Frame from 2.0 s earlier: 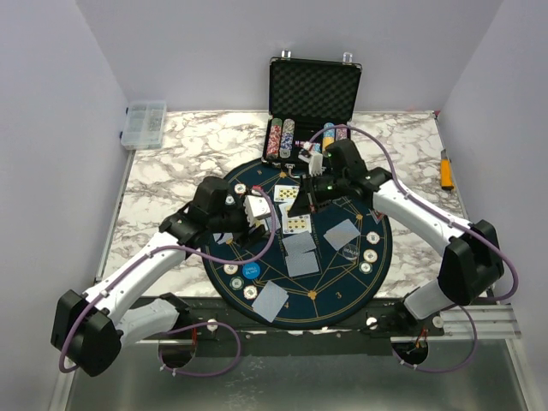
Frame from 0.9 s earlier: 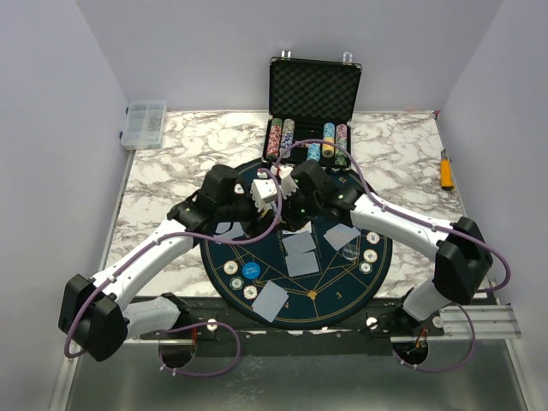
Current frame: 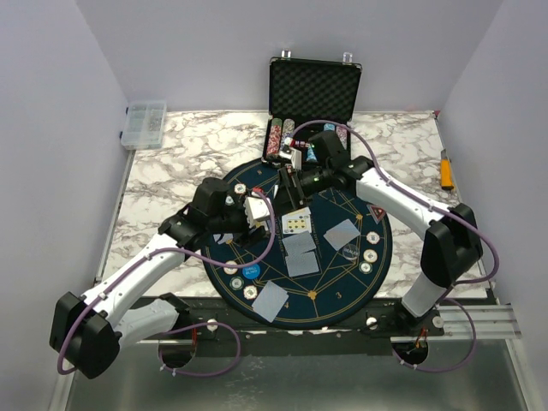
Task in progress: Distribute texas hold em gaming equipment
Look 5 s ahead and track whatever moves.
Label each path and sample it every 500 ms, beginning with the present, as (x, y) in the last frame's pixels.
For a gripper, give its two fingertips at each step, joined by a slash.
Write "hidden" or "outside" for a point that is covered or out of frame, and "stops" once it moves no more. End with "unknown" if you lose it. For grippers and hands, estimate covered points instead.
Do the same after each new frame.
blue-backed card deck: (265, 223) (267, 221) (300, 200) (329, 197) stops
left gripper: (266, 234)/(262, 221) (266, 234)/(262, 221) (257, 238)/(254, 222) (255, 233)/(252, 217) (255, 230)/(252, 216) (256, 230)/(252, 216) (256, 230)/(253, 216) (257, 231)/(253, 217) (258, 232)/(255, 217) (261, 225)/(257, 211) (270, 206)/(264, 194)
right gripper: (274, 213)/(284, 212) (269, 215)/(277, 218) (310, 198)/(314, 193) (337, 195)/(342, 190) (337, 194)/(345, 190) (365, 209)/(361, 196) (384, 217)/(370, 199) (382, 219)/(368, 205) (383, 223)/(368, 211) (382, 218)/(369, 205) (368, 200)/(358, 188)

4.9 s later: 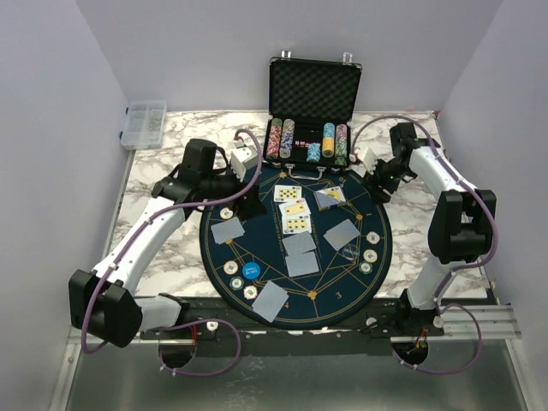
red and black triangular marker: hidden (309, 176) hidden hidden hidden (273, 184) (275, 176) (274, 169) (273, 168) (272, 154) (268, 175)
left gripper: (266, 212)/(259, 199) (282, 190)/(278, 180) (289, 185)/(286, 176) (291, 187)/(288, 177) (281, 189)/(278, 180) (270, 191)/(268, 183) (272, 184)/(268, 177) (272, 177)/(268, 170) (274, 177)/(269, 169) (254, 175)/(243, 164) (210, 170)/(202, 174)
right gripper: (382, 203)/(370, 190) (329, 193)/(323, 182) (306, 195)/(301, 182) (296, 199)/(291, 183) (298, 191)/(298, 178) (301, 184)/(305, 173) (297, 183)/(293, 169) (287, 173)/(285, 157) (280, 167)/(281, 159) (278, 153)/(282, 147) (273, 173)/(278, 170)

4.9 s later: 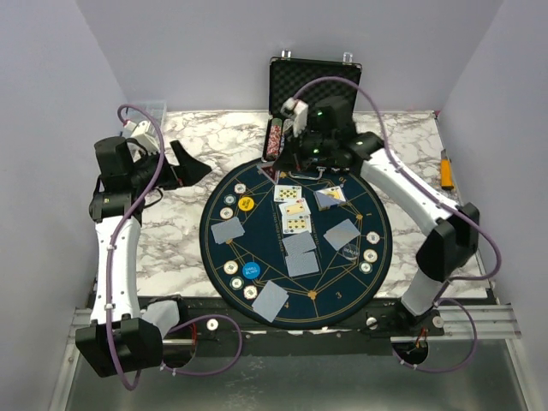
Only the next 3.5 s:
red and black triangular marker: (269, 172) (265, 196) (263, 207) (262, 200) stops
left gripper: (211, 170)/(203, 174) (200, 173)/(192, 178) (193, 176)/(185, 181) (193, 176)/(185, 181) (193, 176)/(186, 181) (199, 176)/(190, 181) (213, 177)/(202, 183) (227, 177)/(214, 184)
right gripper: (274, 170)/(279, 167) (268, 193)/(266, 188) (264, 205)/(259, 199) (264, 199)/(258, 193) (263, 196)/(255, 189) (274, 192)/(266, 184) (304, 182)/(296, 171) (333, 171)/(326, 159)

